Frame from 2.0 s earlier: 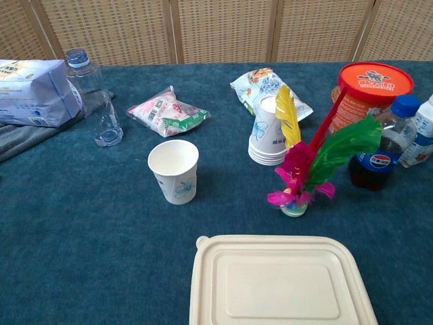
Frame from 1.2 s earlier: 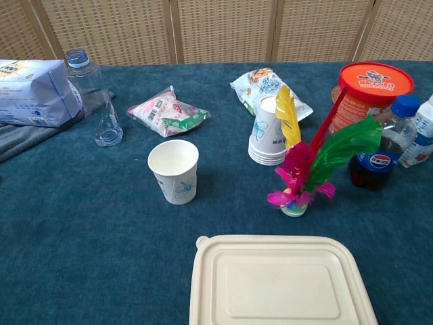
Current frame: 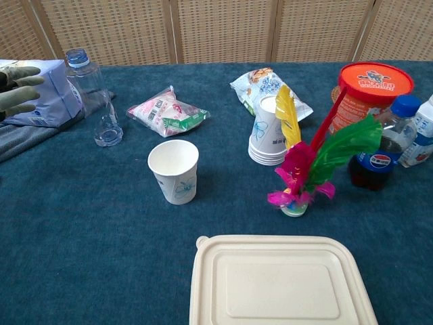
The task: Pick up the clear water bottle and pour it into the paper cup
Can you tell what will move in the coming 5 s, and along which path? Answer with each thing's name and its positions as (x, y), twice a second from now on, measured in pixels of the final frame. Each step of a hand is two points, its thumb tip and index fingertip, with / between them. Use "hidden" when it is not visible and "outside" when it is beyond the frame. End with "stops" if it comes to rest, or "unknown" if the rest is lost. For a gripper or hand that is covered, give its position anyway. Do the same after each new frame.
clear water bottle: (94, 100) (94, 100) (94, 100) (97, 101) (96, 90) (87, 68) (91, 74) (110, 89) (126, 94) (129, 100) (138, 97)
five-fingered robot hand: (37, 94)/(39, 70) (68, 85)/(68, 68) (89, 87)/(83, 70) (96, 103)/(99, 81) (96, 98)/(100, 73) (83, 80)/(91, 53) (82, 88)/(100, 55) (97, 103)/(124, 67) (114, 106)/(147, 76) (118, 110)/(159, 89) (127, 105)/(169, 91)

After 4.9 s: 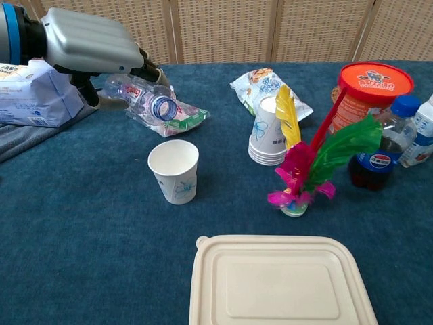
clear water bottle: (137, 95) (141, 102) (144, 105) (149, 106) (152, 105) (153, 104) (148, 101) (140, 93) (127, 74) (104, 52) (60, 46)
five-fingered robot hand: (127, 104)/(168, 89) (127, 106)/(169, 98) (129, 105)/(171, 102) (134, 102)/(175, 104) (137, 98)/(177, 103) (138, 96)/(178, 103) (133, 96)/(175, 99) (126, 96)/(167, 87) (118, 86)/(148, 52) (97, 62)/(112, 29) (49, 41)/(72, 18)

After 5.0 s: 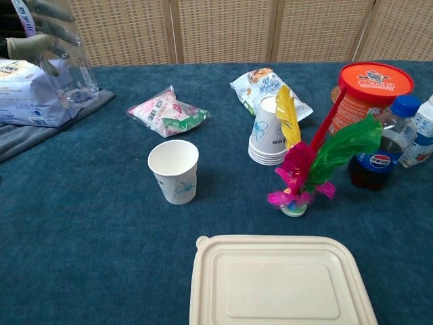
clear water bottle: (60, 46) (37, 81) (44, 110) (72, 117) (93, 121) (96, 126) (92, 129) stops
five-fingered robot hand: (49, 41)/(72, 18) (24, 82)/(52, 60) (35, 119)/(61, 92) (66, 126)/(86, 98) (87, 132)/(104, 102) (89, 137)/(108, 103) (84, 142)/(103, 104) (78, 140)/(92, 105) (46, 122)/(69, 93) outside outside

